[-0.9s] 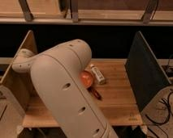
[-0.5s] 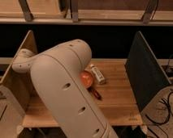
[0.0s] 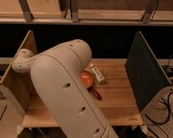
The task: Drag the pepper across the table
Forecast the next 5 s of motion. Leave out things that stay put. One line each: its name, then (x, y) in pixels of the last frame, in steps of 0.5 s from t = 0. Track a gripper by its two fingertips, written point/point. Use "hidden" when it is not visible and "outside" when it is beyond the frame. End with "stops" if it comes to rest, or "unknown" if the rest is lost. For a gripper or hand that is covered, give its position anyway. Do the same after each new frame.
robot's right gripper: (52, 87)/(49, 75) (52, 87)/(49, 75) (52, 87)/(49, 75) (51, 78)/(49, 64) (59, 79)/(62, 64) (64, 82)/(71, 69) (74, 85)/(82, 73) (87, 87)/(98, 77) (83, 90)/(94, 80) (88, 93)/(99, 84) (94, 96)/(106, 88)

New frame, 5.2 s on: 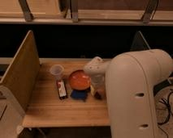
dark red pepper: (95, 93) (95, 93) (95, 93) (95, 93) (97, 93) (99, 94) hidden hidden hidden hidden hidden
robot's right gripper: (93, 95)/(105, 88) (92, 95)/(103, 89) (91, 97)/(103, 90) (93, 98)/(102, 92) (96, 95)/(97, 94) (100, 95)/(101, 94) (109, 93)/(110, 93) (116, 92)/(117, 92) (120, 91)/(122, 91) (119, 92)/(125, 90) (114, 92)/(130, 89)

